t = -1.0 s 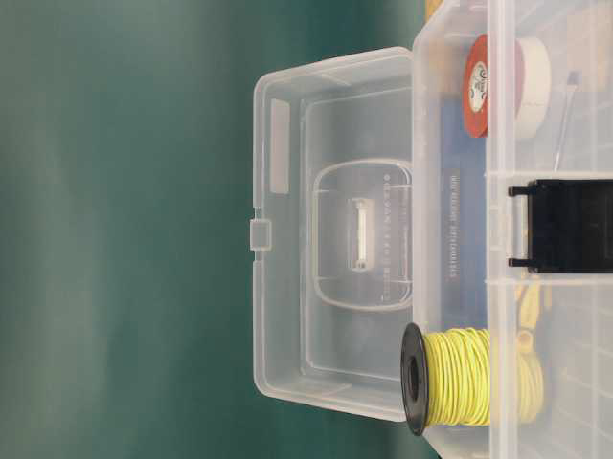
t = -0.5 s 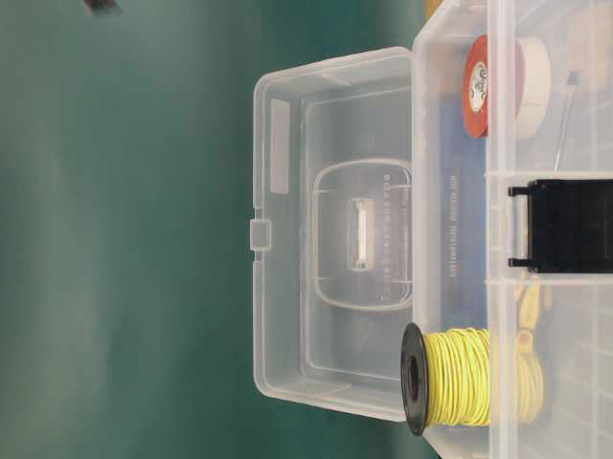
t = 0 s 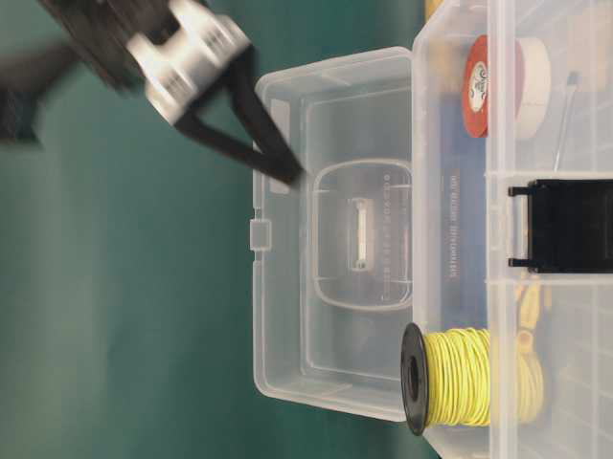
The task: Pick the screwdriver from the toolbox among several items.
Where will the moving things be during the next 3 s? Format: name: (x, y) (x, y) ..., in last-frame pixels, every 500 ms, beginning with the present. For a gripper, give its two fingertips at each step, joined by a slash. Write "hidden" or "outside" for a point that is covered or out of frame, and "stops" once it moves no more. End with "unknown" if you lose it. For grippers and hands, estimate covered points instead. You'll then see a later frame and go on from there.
yellow-handled screwdriver: (540, 239) (540, 239) (496, 239) (443, 239) (391, 239) hidden hidden
black robot gripper: (302, 173)/(294, 182) (495, 241)/(479, 248) (496, 241)/(481, 257) (454, 227)/(442, 253) (414, 212)/(404, 249) outside outside

